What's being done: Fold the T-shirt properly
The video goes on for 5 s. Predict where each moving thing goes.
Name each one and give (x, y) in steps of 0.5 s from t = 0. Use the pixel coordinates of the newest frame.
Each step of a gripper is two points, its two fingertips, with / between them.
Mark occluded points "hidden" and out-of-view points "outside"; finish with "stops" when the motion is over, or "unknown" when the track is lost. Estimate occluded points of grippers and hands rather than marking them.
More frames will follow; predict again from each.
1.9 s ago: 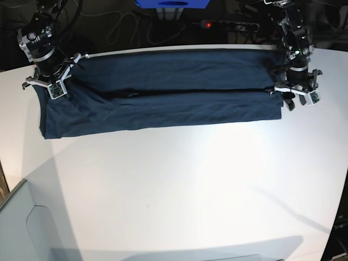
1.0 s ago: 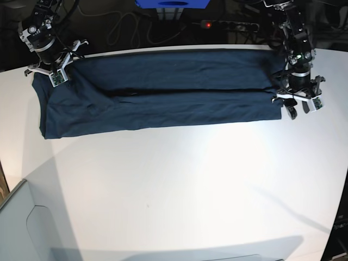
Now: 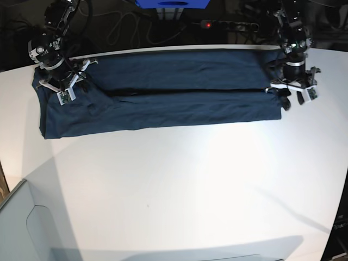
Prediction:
dark blue T-shirt: (158, 91) (158, 91) (158, 90) (159, 91) (146, 92) (134, 93) (124, 94) (120, 94) stops
robot's left gripper: (308, 104)/(295, 110) (294, 95)/(280, 100) (293, 93)/(280, 98) (286, 96)/(284, 97) (269, 112)/(267, 113) (202, 112)/(200, 112) (152, 114)/(150, 114) (132, 119)/(130, 118) (133, 122)/(127, 119) (149, 124)/(141, 121) (180, 114)/(173, 111)
robot's right gripper: (79, 97)/(69, 100) (76, 96)/(75, 96) stops

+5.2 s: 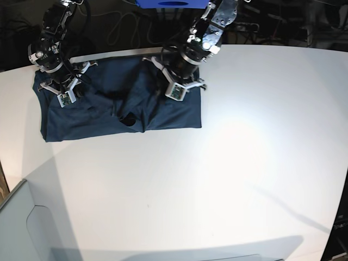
dark blue T-shirt: (120, 95) (120, 95) (120, 95) (120, 95) (121, 95) (123, 95) (124, 95) (126, 94) (148, 93) (155, 93) (156, 93)
robot's left gripper: (169, 104)/(163, 101) (123, 92)/(118, 87) (163, 116)/(156, 112) (193, 123)/(187, 122) (194, 122)/(188, 120) (195, 122)/(188, 121) (195, 122)/(189, 121) (195, 122)/(189, 121) (195, 124)/(189, 123) (196, 124)/(189, 123) (228, 121)/(223, 121)
robot's right gripper: (77, 98)/(76, 98) (77, 98)/(76, 99) (77, 99)/(76, 99) (75, 109)/(62, 114) (54, 110)/(35, 111) (57, 111)/(39, 110) (58, 111)/(56, 111) (62, 116)/(60, 117) (126, 113)/(123, 115) (164, 103)/(162, 106) (155, 113)/(153, 115)

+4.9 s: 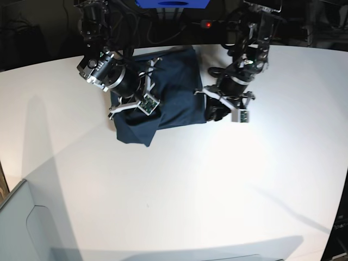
robot's left gripper: (221, 125)/(214, 125) (215, 111)/(215, 111) (216, 115)/(216, 115) (216, 115)/(216, 115) (224, 114)/(224, 114) (258, 119)/(258, 119) (267, 108)/(267, 108) (267, 108)/(267, 108) (268, 113)/(268, 113) (267, 112)/(267, 112) (271, 111)/(264, 113)
robot's right gripper: (155, 110)/(153, 112) (164, 111)/(162, 113) (169, 99)/(167, 101) (179, 93)/(170, 105) (156, 109)/(139, 126) (157, 114)/(156, 115) (189, 117)/(188, 118) (184, 110)/(170, 128) (155, 92)/(140, 107) (163, 86)/(163, 87) (182, 71)/(177, 78)

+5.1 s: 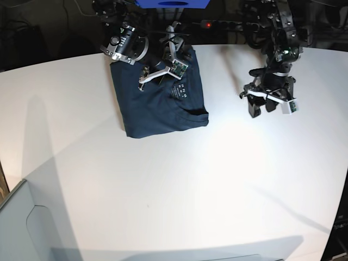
dark blue T-shirt: (159, 91) (159, 91) (159, 91) (151, 98) (142, 104) (133, 106) (121, 102) stops
robot's left gripper: (275, 112)/(262, 117) (241, 97)/(224, 101) (216, 86)/(200, 89) (208, 91)/(207, 91) (201, 124)/(199, 124) (147, 144)/(146, 143) (131, 158)/(130, 149) (148, 197)/(140, 178) (244, 185)/(226, 178) (273, 146)/(255, 144) (271, 135)/(254, 133)
robot's right gripper: (185, 68)/(175, 82) (135, 101)/(118, 116) (131, 102)/(113, 116) (130, 101)/(112, 115) (92, 111)/(73, 121) (66, 105)/(46, 109) (65, 98)/(45, 102) (65, 98)/(45, 102) (71, 95)/(71, 95) (78, 81)/(77, 81) (83, 91)/(83, 91)

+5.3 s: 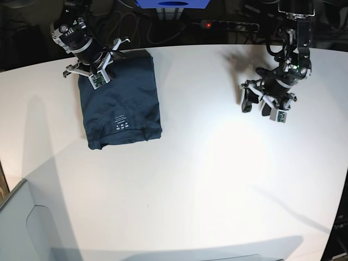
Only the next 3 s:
robot's left gripper: (268, 120)/(251, 117) (288, 112)/(270, 111) (292, 95)/(292, 95) (304, 67)/(304, 67) (285, 28)/(285, 28) (254, 6)/(254, 6) (233, 4)/(233, 4)
robot's right gripper: (106, 83)/(105, 84) (104, 90)/(104, 90) (88, 86)/(87, 86) (83, 85)/(82, 85) (69, 36)/(68, 37) (104, 6)/(103, 6) (101, 13)/(100, 13)

